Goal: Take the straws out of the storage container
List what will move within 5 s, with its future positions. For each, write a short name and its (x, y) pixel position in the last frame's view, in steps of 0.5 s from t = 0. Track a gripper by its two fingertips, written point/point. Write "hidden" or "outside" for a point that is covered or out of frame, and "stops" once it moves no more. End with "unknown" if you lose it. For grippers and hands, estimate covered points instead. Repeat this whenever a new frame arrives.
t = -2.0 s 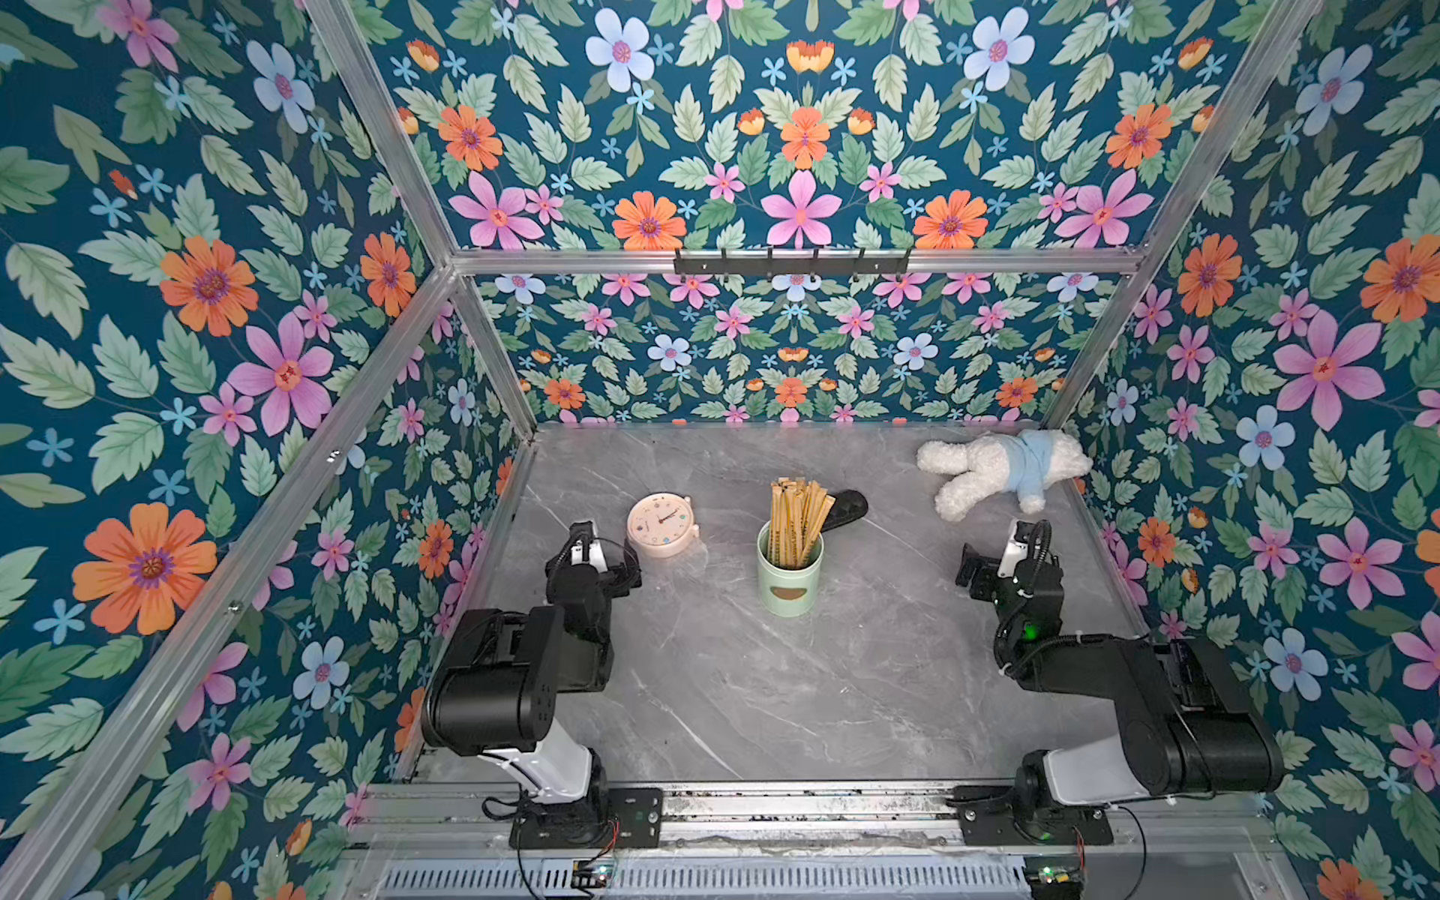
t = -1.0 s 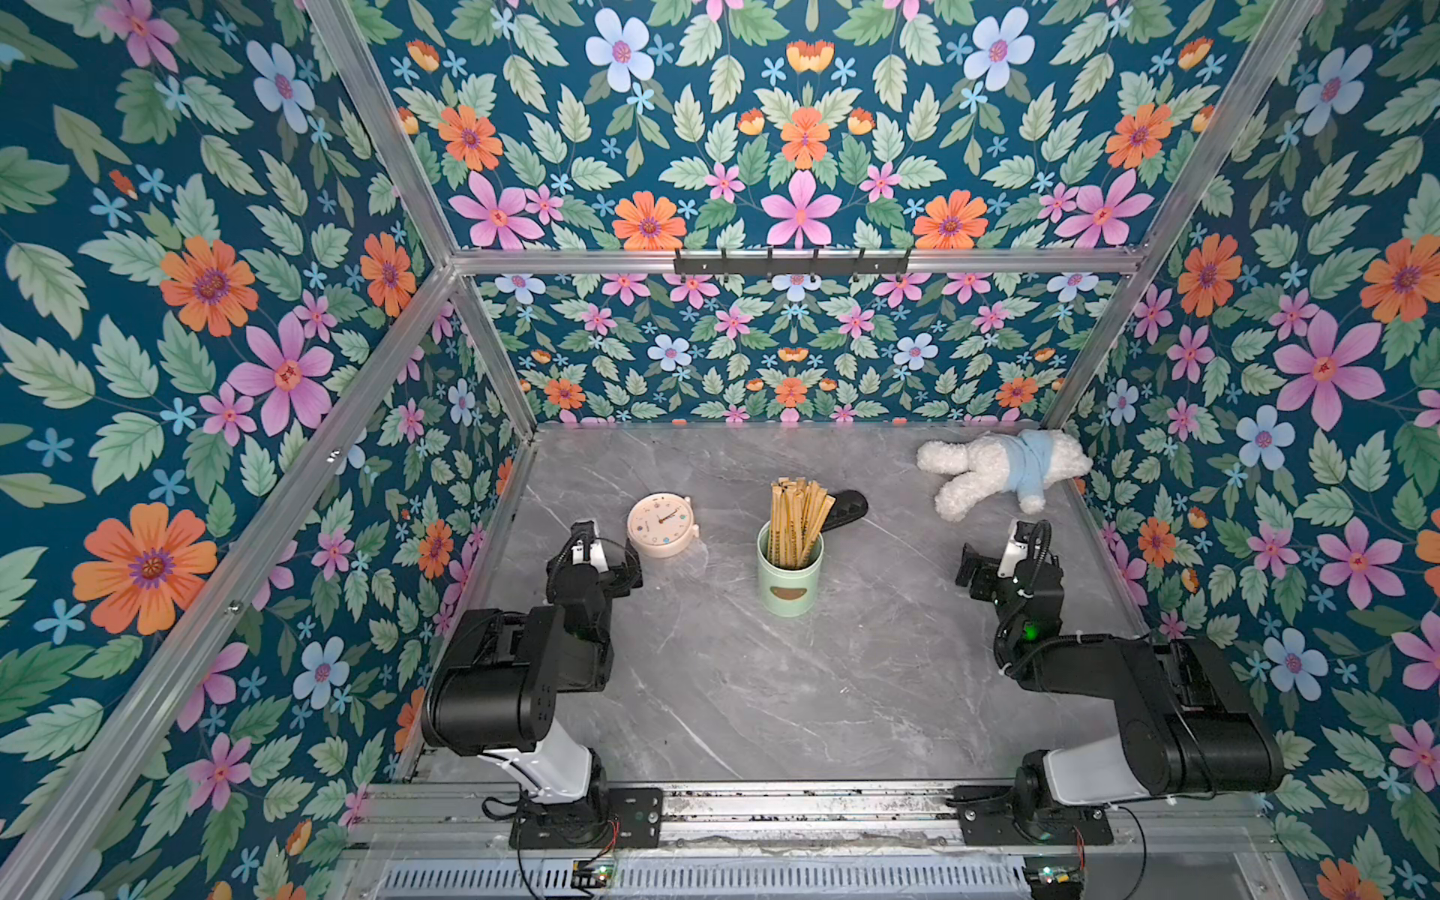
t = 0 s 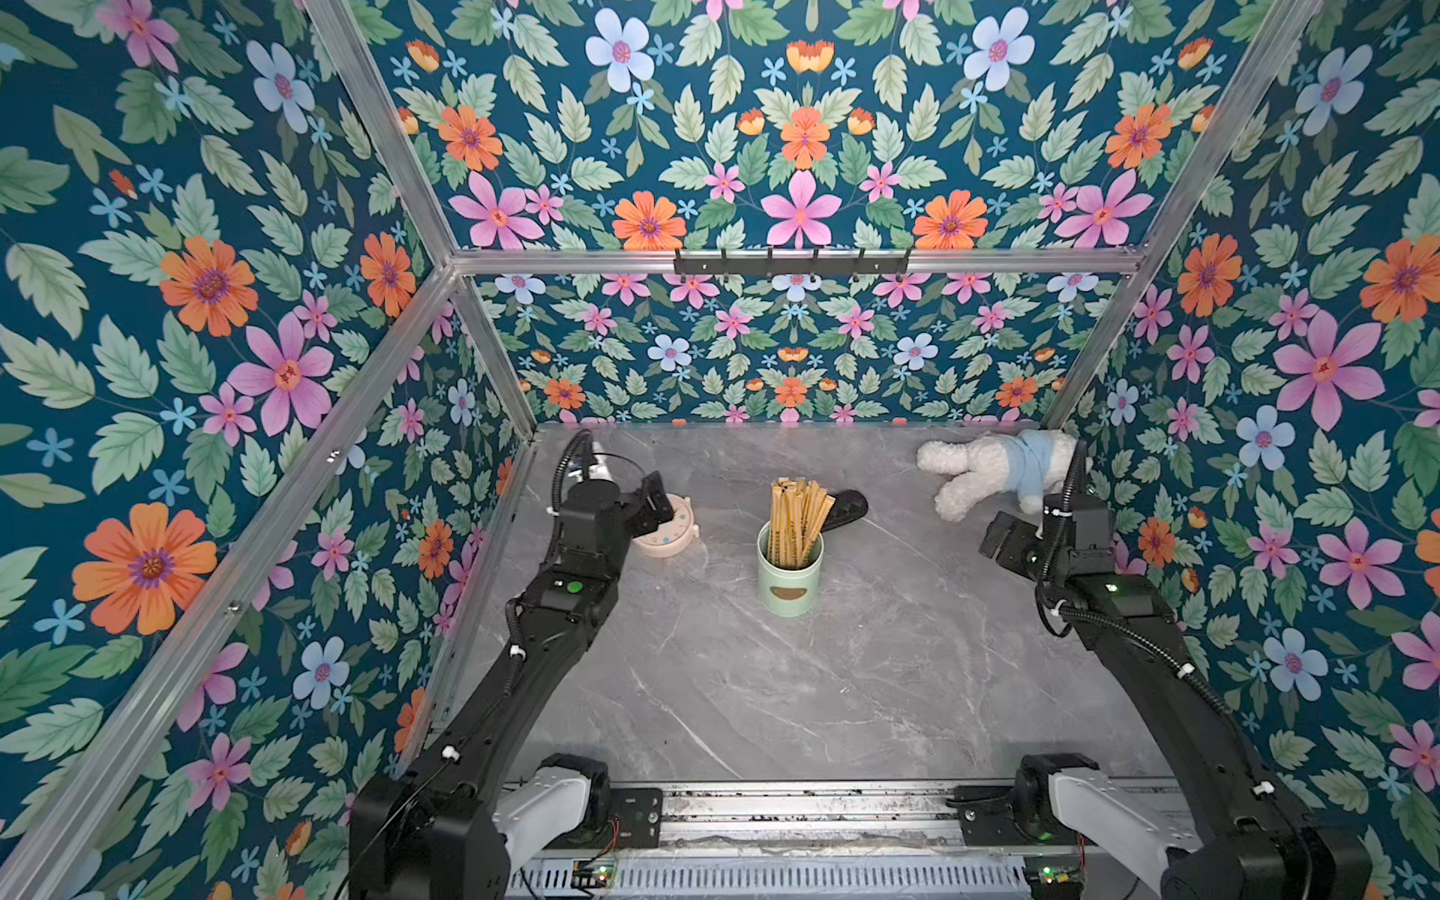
left gripper: (657, 472)/(673, 513) (715, 506)/(716, 548) (760, 526)/(754, 567) (788, 529)/(777, 564) (797, 525)/(786, 557) (799, 522)/(789, 552) (800, 522)/(791, 550) (804, 522)/(795, 546) stops
right gripper: (997, 513)/(981, 551) (966, 534)/(959, 567) (947, 545)/(947, 574) (909, 552)/(921, 582) (883, 561)/(905, 592) stops

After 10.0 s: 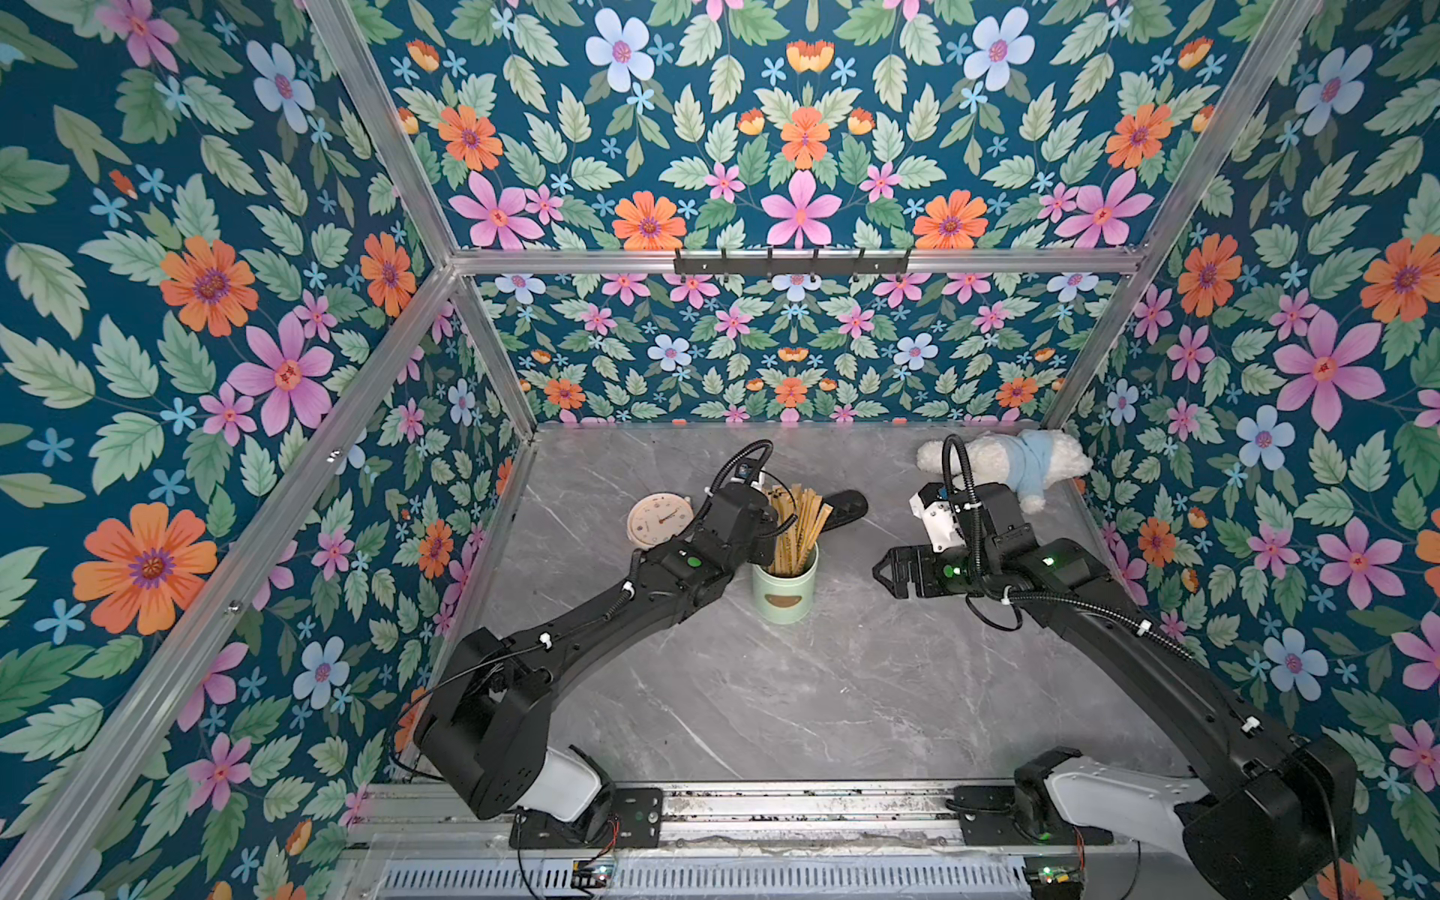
tan paper straw: (778, 542) (777, 542) (765, 537) (734, 525) (696, 563) (677, 634) (694, 636) stops
left gripper: (792, 517)/(783, 535) (788, 516)/(784, 525) (776, 507)/(771, 516) (743, 488)/(737, 494) (702, 515)/(695, 517) (683, 574)/(674, 574) (700, 578)/(689, 578) (704, 578)/(690, 578) (726, 549)/(709, 562) (757, 522)/(747, 550) (766, 512)/(758, 535)

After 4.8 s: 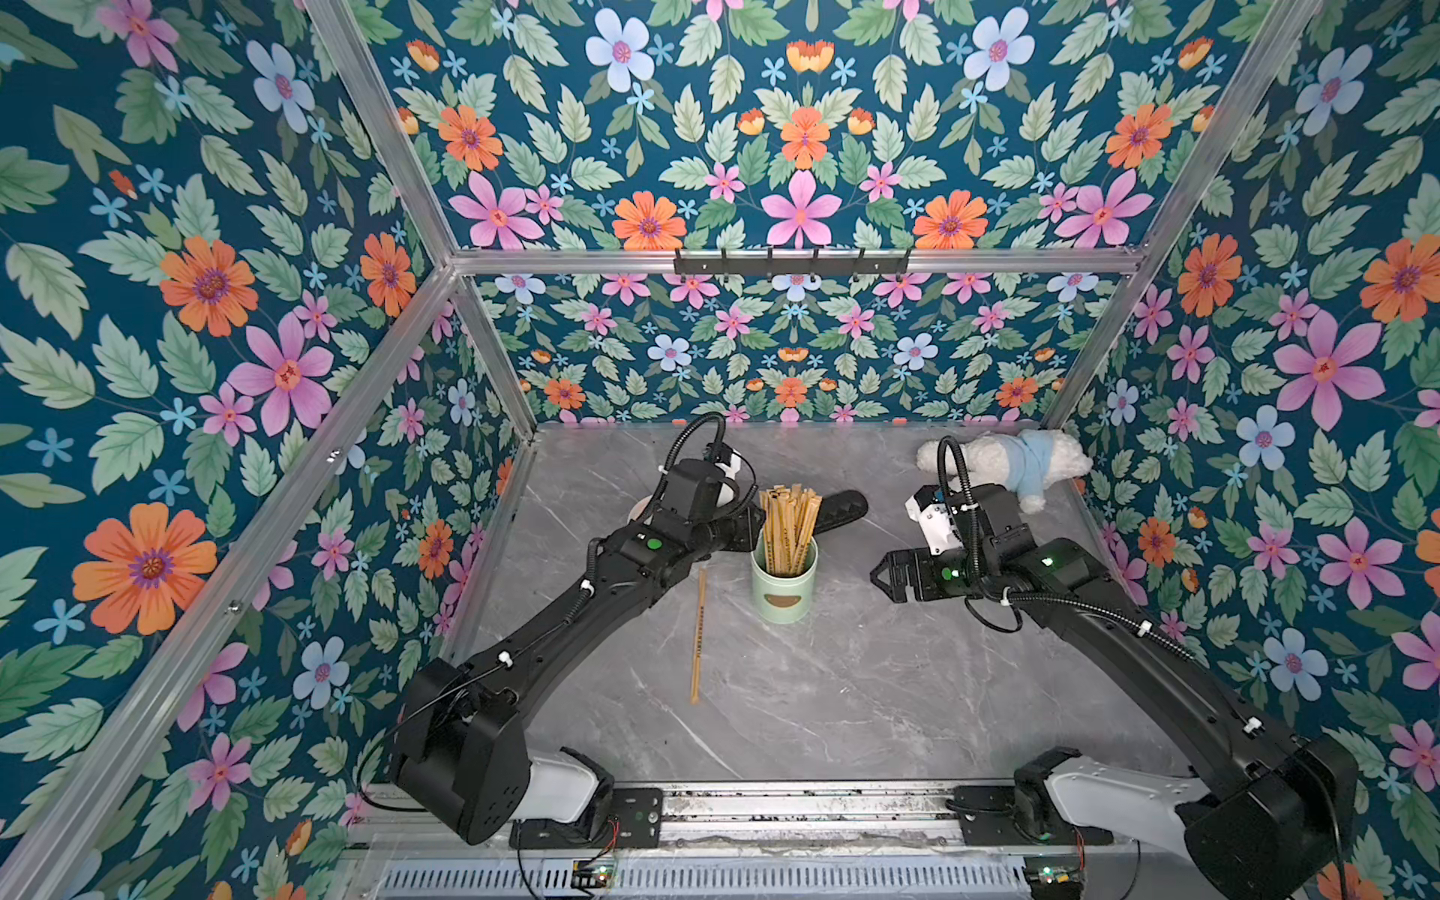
tan paper straw: (774, 544) (774, 544) (774, 544) (774, 544) (765, 542) (743, 520) (692, 533) (659, 646) (666, 644) stops
left gripper: (765, 513)/(756, 538) (767, 511)/(760, 532) (770, 510)/(764, 526) (772, 510)/(767, 519) (759, 506)/(755, 512) (736, 482)/(730, 488) (695, 486)/(688, 489) (673, 576)/(664, 576) (679, 578)/(670, 578) stops

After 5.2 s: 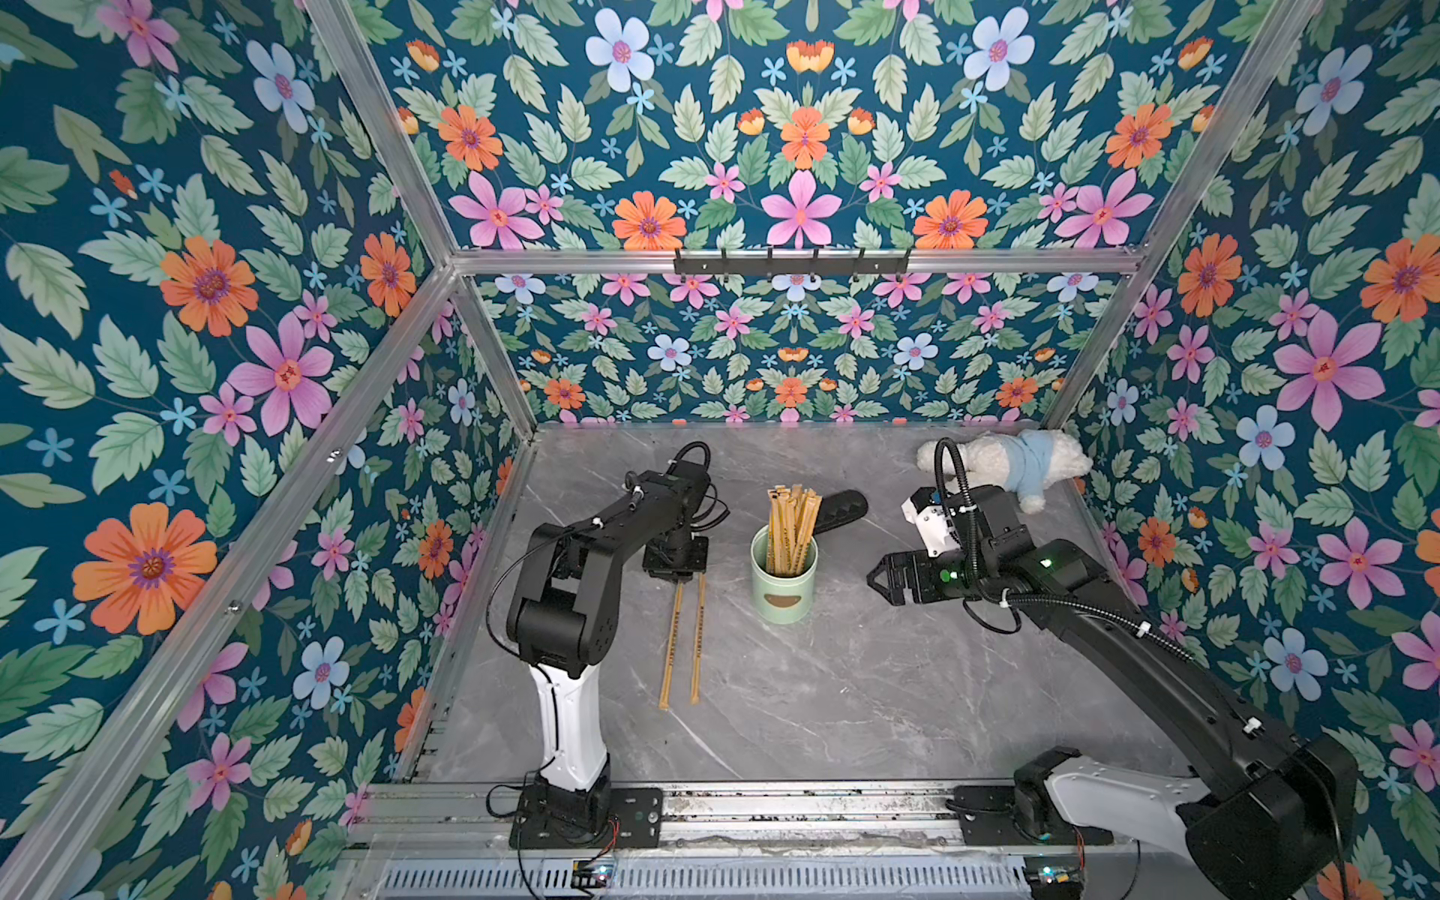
left gripper: (686, 578)/(670, 578) (688, 558)/(666, 561) (707, 527)/(688, 539) (760, 523)/(750, 548) (777, 517)/(768, 544) (781, 515)/(773, 538) (780, 516)/(774, 534) (773, 519)/(768, 530) (761, 525)/(756, 534) (753, 523)/(748, 530) (749, 510)/(744, 516)

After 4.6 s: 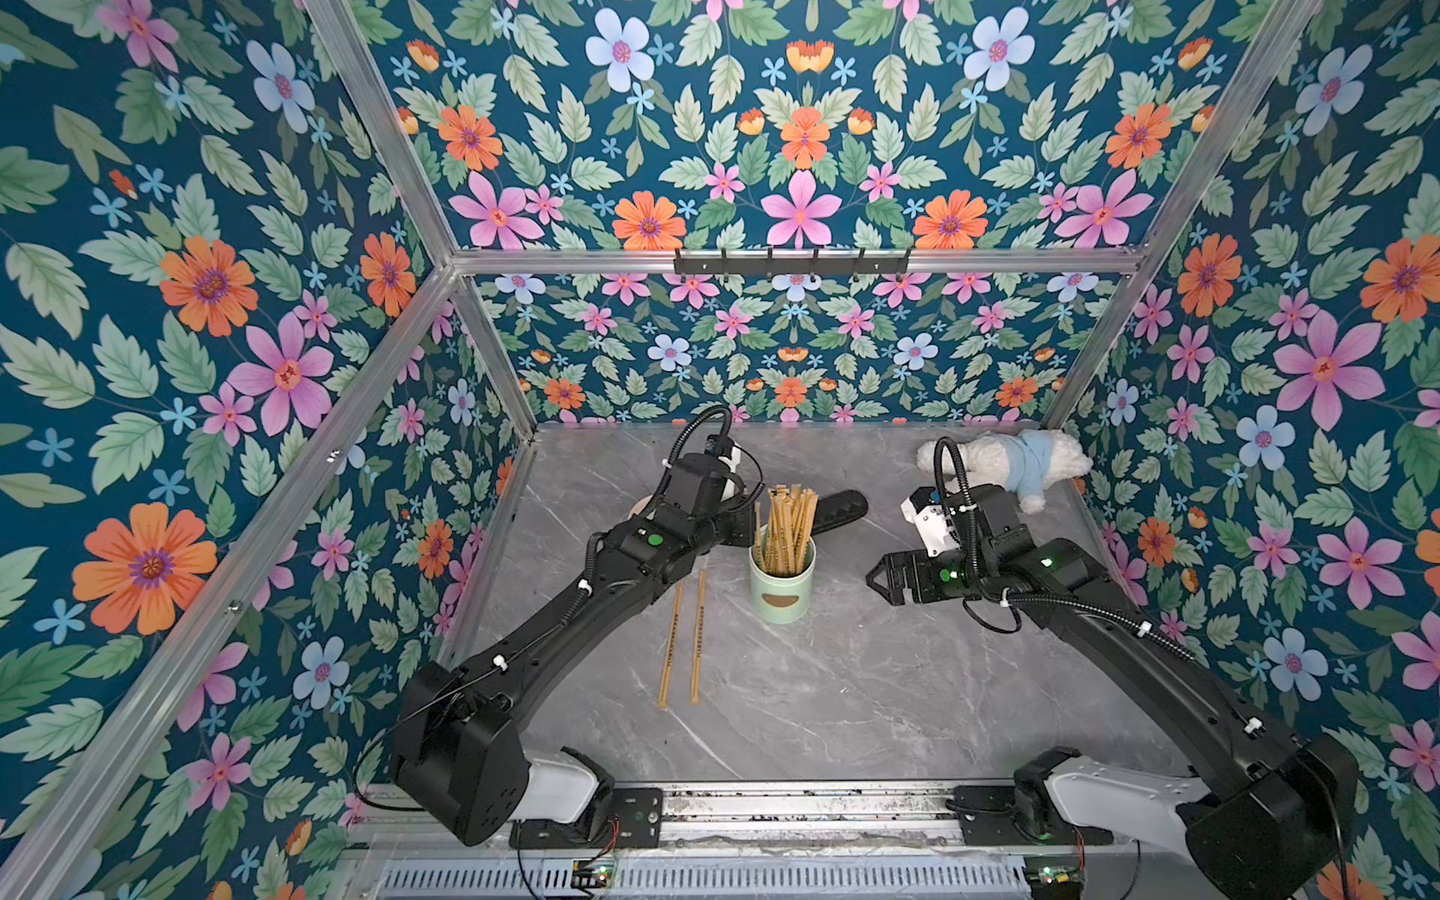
tan paper straw: (765, 549) (761, 537) (756, 525) (732, 538) (678, 589) (635, 631) (639, 635) stops
left gripper: (752, 522)/(747, 529) (749, 507)/(744, 513) (746, 493)/(740, 498) (726, 500)/(719, 503) (679, 540)/(671, 541) (642, 573)/(633, 573) (648, 578)/(637, 578) (653, 583)/(641, 583) (665, 583)/(651, 585) (703, 564)/(691, 576) (741, 544)/(731, 567)

